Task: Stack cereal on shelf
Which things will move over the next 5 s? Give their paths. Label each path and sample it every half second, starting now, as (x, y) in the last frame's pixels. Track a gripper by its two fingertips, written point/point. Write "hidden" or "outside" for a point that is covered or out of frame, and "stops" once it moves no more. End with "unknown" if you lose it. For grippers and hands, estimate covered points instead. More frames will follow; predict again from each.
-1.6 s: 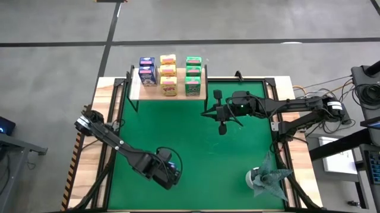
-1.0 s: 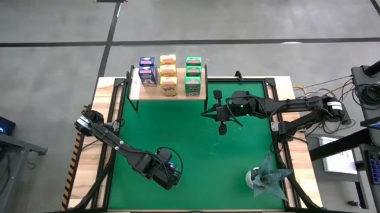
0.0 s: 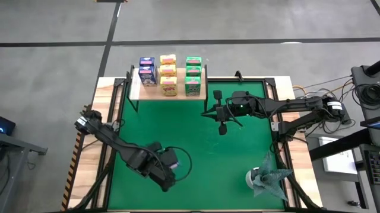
blue cereal box: (170, 163) (166, 147) (162, 130) (157, 113) (144, 93) (147, 89) (147, 86) stops
robot's left gripper: (169, 163)/(172, 170) (164, 146)/(166, 154) (166, 132)/(166, 140) (155, 110)/(155, 118) (142, 91)/(143, 98) (146, 87)/(146, 93) (144, 83)/(145, 89) stops

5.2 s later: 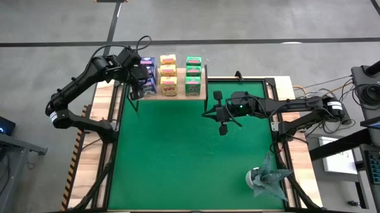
robot's left gripper: (145, 79)/(146, 87) (145, 76)/(146, 85) (148, 88)/(148, 94) (145, 97)/(145, 97) (144, 95)/(144, 95) (143, 93)/(143, 93) (147, 99)/(147, 99) (153, 109)/(153, 109) (143, 114)/(143, 114) stops
robot's right gripper: (201, 115)/(201, 115) (201, 115)/(201, 115) (201, 115)/(201, 115) (201, 115)/(201, 115) (201, 115)/(201, 115) (201, 115)/(201, 115) (201, 115)/(201, 115) (201, 112)/(201, 112) (203, 109)/(203, 109) (205, 110)/(205, 110) (216, 111)/(216, 111)

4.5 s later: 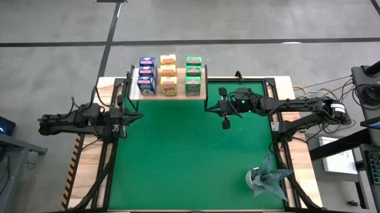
robot's left gripper: (143, 115)/(143, 115) (144, 116)/(144, 116) (144, 116)/(144, 116) (144, 116)/(144, 116) (145, 120)/(145, 120) (147, 122)/(147, 122) (152, 126)/(152, 126) stops
robot's right gripper: (205, 110)/(205, 110) (216, 111)/(216, 111) (228, 110)/(228, 110) (236, 110)/(236, 110) (243, 108)/(243, 108) (241, 111)/(241, 111) stops

